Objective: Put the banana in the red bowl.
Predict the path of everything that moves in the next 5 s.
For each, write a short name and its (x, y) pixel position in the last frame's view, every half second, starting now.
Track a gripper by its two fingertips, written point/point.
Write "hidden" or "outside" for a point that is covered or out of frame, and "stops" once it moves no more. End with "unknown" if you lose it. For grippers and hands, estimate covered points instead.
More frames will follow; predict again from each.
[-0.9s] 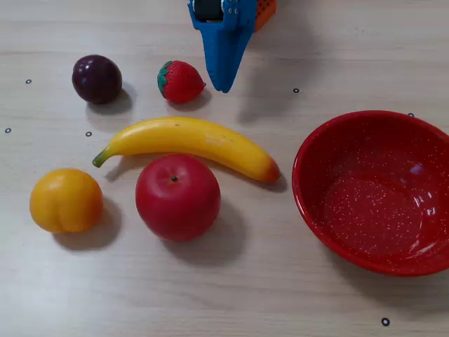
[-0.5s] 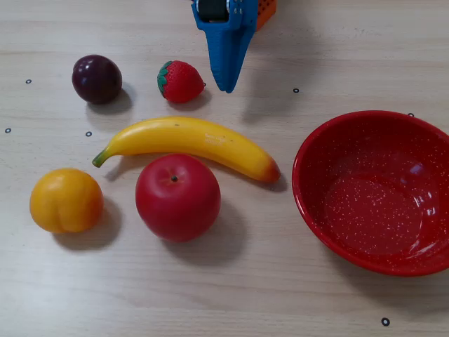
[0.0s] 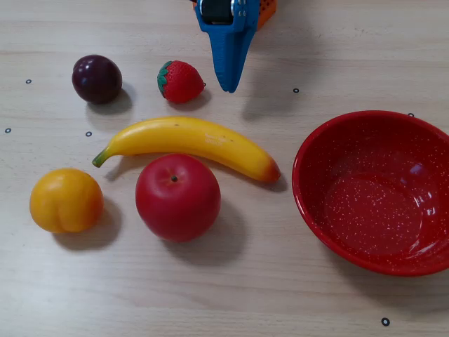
yellow banana: (190, 143) (190, 143) (190, 143) (192, 140) (194, 137) (196, 134) (177, 84) (240, 99) (323, 130) (406, 161) (400, 201)
yellow-orange peach: (66, 200) (66, 200) (66, 200) (59, 211) (52, 222) (46, 232) (48, 228) (51, 222) (55, 215) (58, 209) (57, 213)
blue robot gripper: (225, 90)/(232, 91) (204, 76)/(210, 77) (183, 116)/(201, 80) (192, 129)/(205, 93) (200, 143)/(209, 105) (208, 156)/(213, 118) (191, 117)/(203, 83) (257, 131)/(258, 95) (343, 160)/(329, 120) (429, 188)/(400, 144) (429, 230)/(389, 179)

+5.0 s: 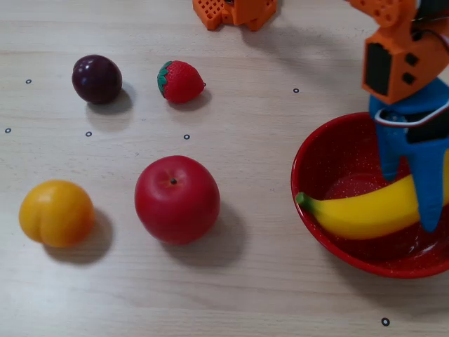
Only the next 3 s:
yellow banana: (400, 201) (397, 189) (397, 188) (398, 184) stops
blue robot gripper: (429, 230)/(389, 179) (397, 128)/(393, 114) (282, 41)/(285, 38) (226, 27)/(233, 29) (221, 53)/(228, 55) (223, 72)/(230, 73) (224, 84)/(232, 84)

